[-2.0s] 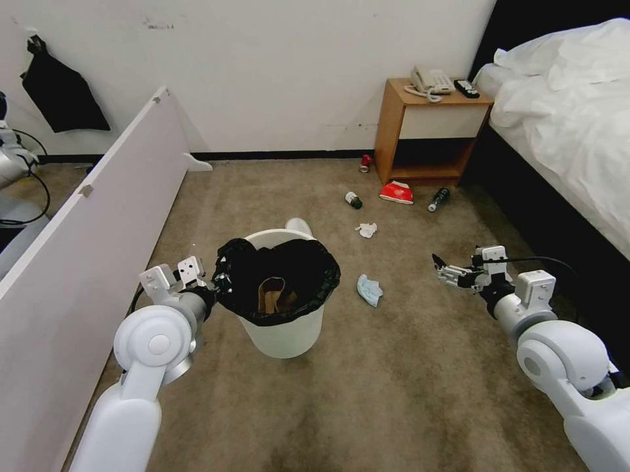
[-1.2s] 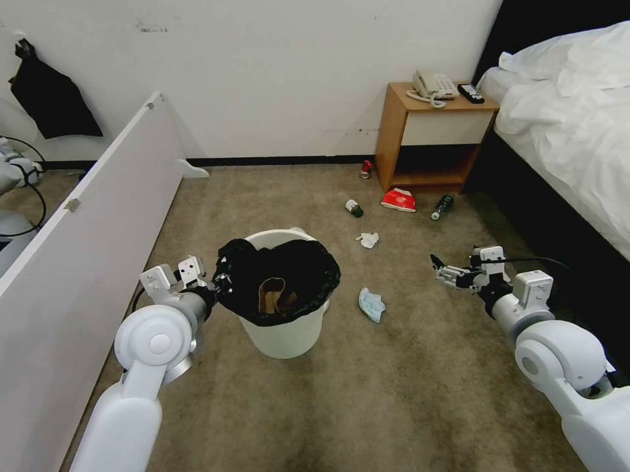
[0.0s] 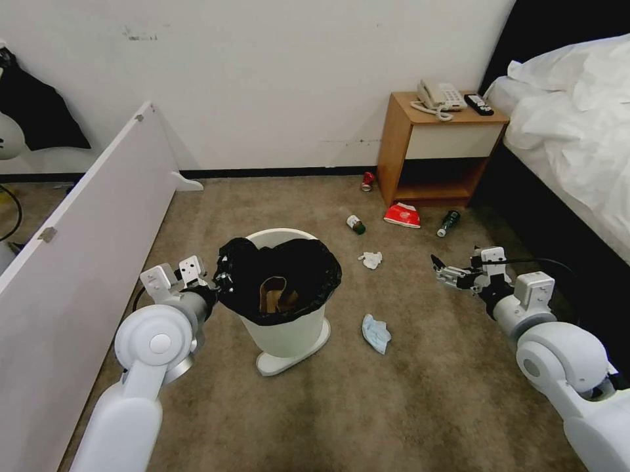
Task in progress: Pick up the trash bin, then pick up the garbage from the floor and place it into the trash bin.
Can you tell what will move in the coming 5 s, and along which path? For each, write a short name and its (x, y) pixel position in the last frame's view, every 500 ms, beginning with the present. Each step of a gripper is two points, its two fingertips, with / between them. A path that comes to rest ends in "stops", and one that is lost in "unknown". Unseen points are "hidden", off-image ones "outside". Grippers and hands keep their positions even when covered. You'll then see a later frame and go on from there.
crumpled light blue wipe: (376, 333) (380, 350) (383, 366) (385, 372) stops
white slipper: (294, 348) (294, 365) (294, 382) (294, 387) stops
robot's right gripper: (477, 249)/(433, 256) (477, 248)/(433, 255) (476, 248)/(432, 256) (475, 245)/(431, 253) (476, 245)/(432, 253) (477, 244)/(433, 253) (441, 292)/(402, 303) (418, 314)/(383, 326) (416, 334)/(383, 348) (414, 346)/(383, 358) (409, 350)/(379, 362)

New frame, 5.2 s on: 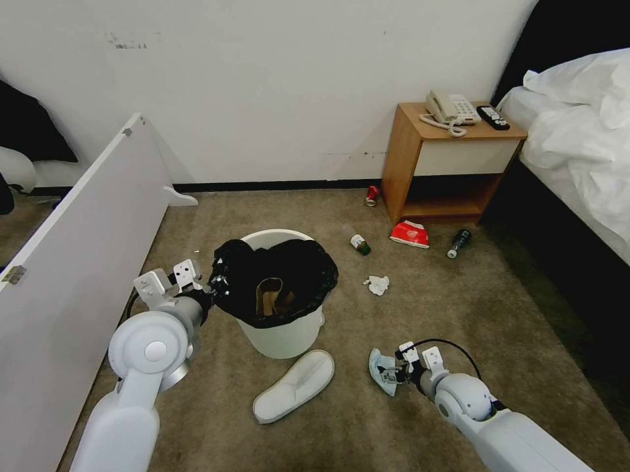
white trash bin with black liner: (277, 291) (277, 291) (277, 292) (277, 293) (277, 293) (277, 293) (278, 293) (279, 294) (282, 296) (285, 299) (289, 301)
crumpled light blue wipe: (385, 372) (385, 372) (385, 372) (384, 372) (382, 370) (389, 347) (398, 319) (401, 292) (385, 265) (369, 238) (349, 221)
robot's left gripper: (224, 278)/(226, 277) (224, 277)/(226, 276) (225, 279)/(226, 278) (225, 280)/(227, 279) (224, 279)/(226, 278) (226, 279)/(228, 279) (226, 280)/(228, 279) (227, 280)/(229, 279) (229, 282)/(230, 281) (229, 283)/(232, 282) (238, 285)/(240, 284)
robot's right gripper: (409, 353)/(379, 366) (401, 357)/(372, 370) (399, 356)/(370, 370) (400, 359)/(372, 373) (389, 364)/(372, 373) (383, 366)/(380, 367) (389, 340)/(389, 340) (405, 287)/(405, 287) (411, 226)/(411, 227) (385, 202)/(385, 202) (349, 230)/(348, 230)

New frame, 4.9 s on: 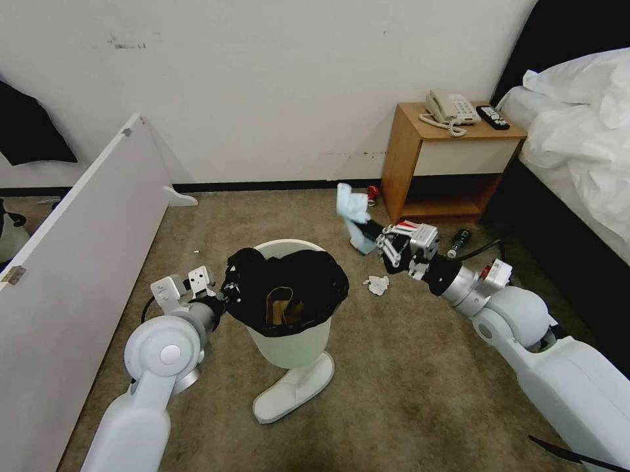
white trash bin with black liner: (287, 301) (294, 300) (304, 301) (316, 303) (318, 303) (317, 302) (303, 292) (288, 283) (281, 278) stops
crumpled light blue wipe: (355, 216) (326, 239) (318, 247) (315, 251) (324, 299) (327, 312) (314, 301) (301, 292) stops
robot's left gripper: (236, 285)/(238, 284) (242, 283)/(244, 282) (263, 282)/(265, 281) (269, 283)/(271, 282) (268, 282)/(270, 282) (268, 282)/(269, 282) (253, 276)/(255, 275) (237, 270)/(239, 269) (228, 263)/(230, 263) stops
robot's right gripper: (356, 222)/(356, 222) (327, 245)/(326, 246) (318, 259)/(318, 259) (319, 257)/(319, 258) (325, 239)/(313, 264) (335, 227)/(314, 274) (359, 194)/(330, 236) (443, 136)/(401, 166) (422, 224)/(388, 244) (398, 274)/(368, 293) (372, 304)/(345, 327)

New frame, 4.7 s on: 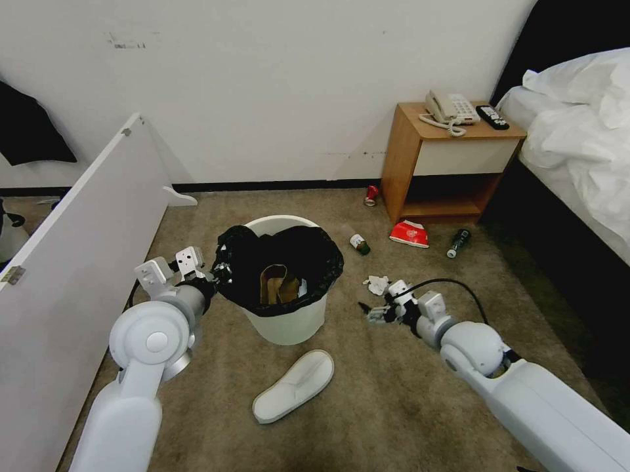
white trash bin with black liner: (281, 277) (285, 279) (287, 285) (288, 291) (290, 293) (296, 285) (301, 278) stops
crumpled light blue wipe: (296, 287) (300, 290) (299, 298) (297, 306) (297, 310) (307, 299) (315, 290) stops
robot's left gripper: (228, 265)/(230, 264) (232, 266)/(234, 265) (236, 269)/(238, 268) (238, 271)/(240, 270) (244, 269)/(246, 268) (248, 263)/(250, 262) stops
robot's right gripper: (390, 282)/(361, 302) (366, 309)/(341, 334) (349, 309)/(333, 341) (327, 314)/(318, 352) (322, 325)/(317, 363) (323, 333)/(318, 371) (314, 336)/(307, 372) (306, 343)/(300, 380) (309, 355)/(303, 393) (316, 362)/(310, 399) (321, 353)/(314, 388)

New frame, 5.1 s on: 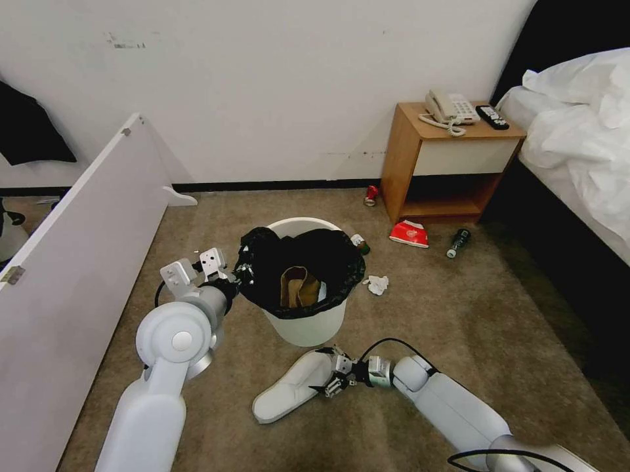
white slipper: (294, 387) (294, 387) (294, 387) (293, 382) (292, 377) (297, 370) (318, 360) (338, 350) (363, 340) (390, 330) (420, 278)
robot's right gripper: (319, 352)/(312, 387) (310, 351)/(303, 386) (308, 353)/(302, 388) (308, 351)/(302, 385) (303, 361)/(300, 379) (302, 369)/(302, 369) (302, 360)/(302, 361) (330, 343)/(330, 343) (368, 346)/(368, 346) (397, 331)/(397, 331) (434, 278)/(434, 279)

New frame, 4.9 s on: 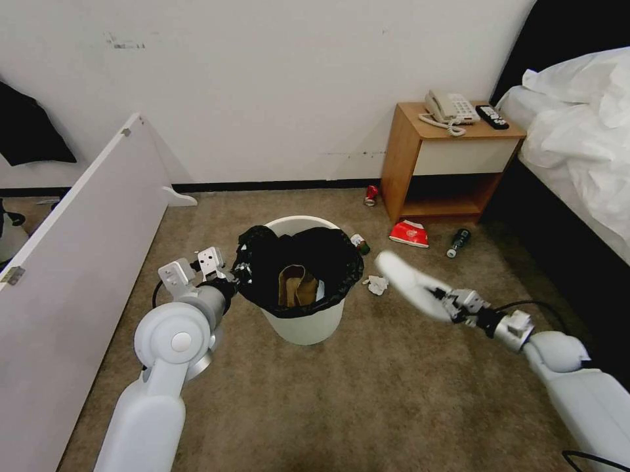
white trash bin with black liner: (300, 278) (298, 280) (289, 281) (298, 288) (307, 294) (327, 295) (337, 292) (339, 290) (336, 289) (333, 289) (323, 284)
crumpled light blue wipe: (315, 290) (312, 292) (305, 292) (313, 299) (321, 306) (342, 304) (352, 302) (354, 301) (354, 301) hidden hidden
white slipper: (417, 287) (432, 243) (423, 207) (372, 208) (321, 208) (319, 215) (321, 214) (323, 214) (318, 264) (315, 282) (305, 279)
robot's left gripper: (248, 264)/(250, 263) (246, 265)/(248, 265) (237, 266)/(239, 266) (244, 275)/(246, 274) (258, 277)/(260, 276) (279, 275)/(280, 274) (287, 272)/(288, 271) (288, 270)/(290, 269) (286, 269)/(288, 269) (283, 269)/(285, 269) (273, 265)/(275, 264)
robot's right gripper: (430, 285)/(430, 285) (447, 246)/(446, 246) (438, 215)/(438, 215) (379, 201)/(379, 201) (346, 220)/(346, 220) (346, 225)/(346, 225) (348, 223)/(348, 224) (348, 223)/(348, 223) (355, 211)/(343, 231) (366, 201)/(340, 244) (401, 168)/(365, 203)

